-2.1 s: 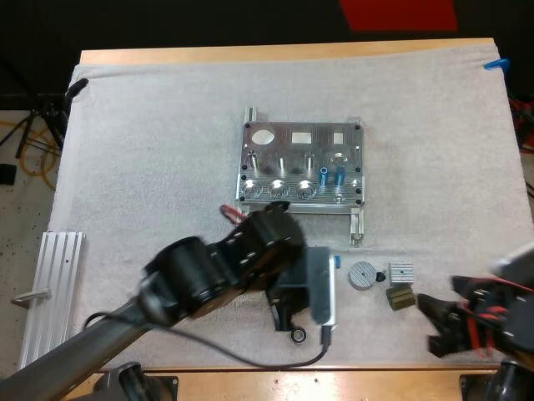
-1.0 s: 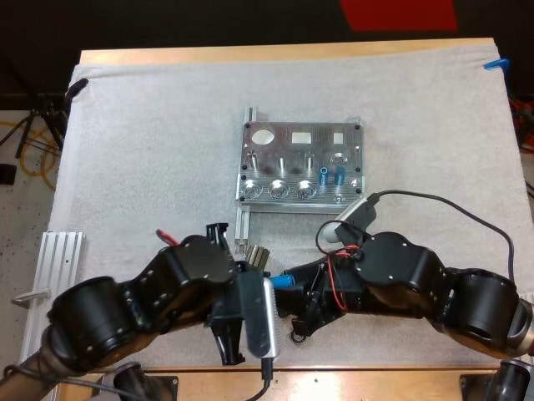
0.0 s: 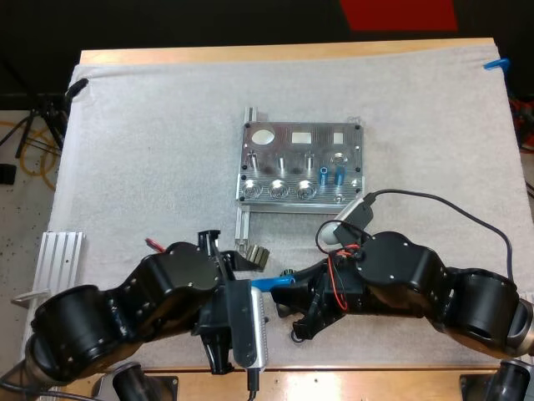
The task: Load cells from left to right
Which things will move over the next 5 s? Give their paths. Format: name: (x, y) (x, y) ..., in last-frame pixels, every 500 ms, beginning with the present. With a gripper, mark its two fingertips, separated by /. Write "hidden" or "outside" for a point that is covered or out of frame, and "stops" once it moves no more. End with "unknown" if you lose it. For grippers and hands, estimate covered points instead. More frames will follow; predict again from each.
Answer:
robot's left gripper: (257, 268)/(270, 318) (174, 248)/(207, 294) (147, 228)/(190, 261) (148, 257)/(189, 290) (154, 260)/(193, 294) stops
robot's right gripper: (273, 289)/(280, 276) (279, 264)/(287, 251) (322, 185)/(333, 176) (363, 173)/(373, 165) (357, 175)/(366, 166) (361, 171)/(370, 163) (356, 169)/(365, 161) (356, 177)/(364, 169) stops

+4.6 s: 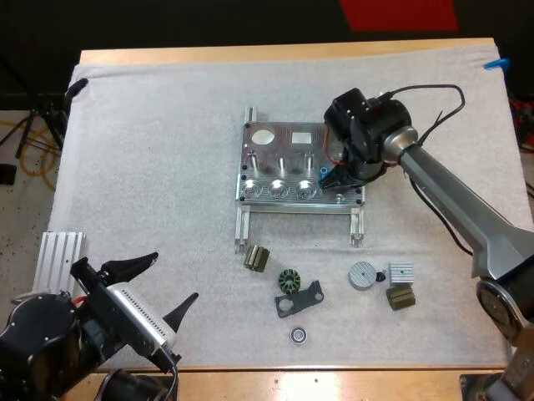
robot's left gripper: (155, 260)/(194, 294) (155, 260)/(194, 294) (155, 260)/(194, 294) (155, 260)/(194, 294) (155, 260)/(194, 294) (155, 260)/(194, 294) (155, 260)/(194, 294) (156, 259)/(195, 292) (180, 196)/(219, 226) (139, 149)/(182, 158) (109, 192)/(159, 206)
robot's right gripper: (356, 178)/(365, 170) (356, 181)/(365, 173) (356, 184)/(365, 176) (355, 176)/(364, 168) (357, 174)/(367, 168) (357, 175)/(366, 168) (353, 179)/(380, 160) (345, 159)/(372, 138) (361, 118)/(393, 92) (464, 87)/(507, 69) (520, 149)/outside

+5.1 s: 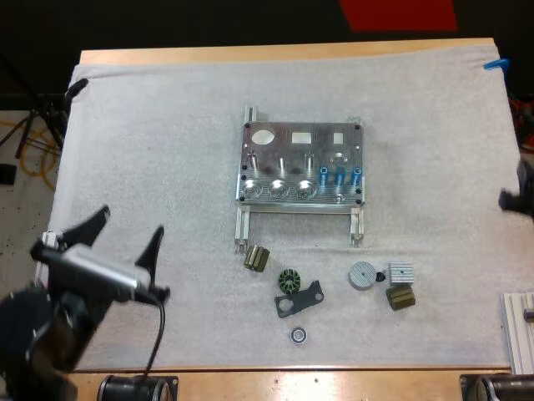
robot's left gripper: (110, 212)/(159, 227) (115, 302)/(162, 319) (127, 320)/(170, 336) (136, 280)/(178, 295) (142, 279)/(183, 293) (142, 279)/(183, 293) (142, 279)/(183, 293) (148, 280)/(188, 297) stops
robot's right gripper: (524, 171)/outside (528, 269)/outside (521, 304)/outside (500, 279)/outside (492, 279)/outside stops

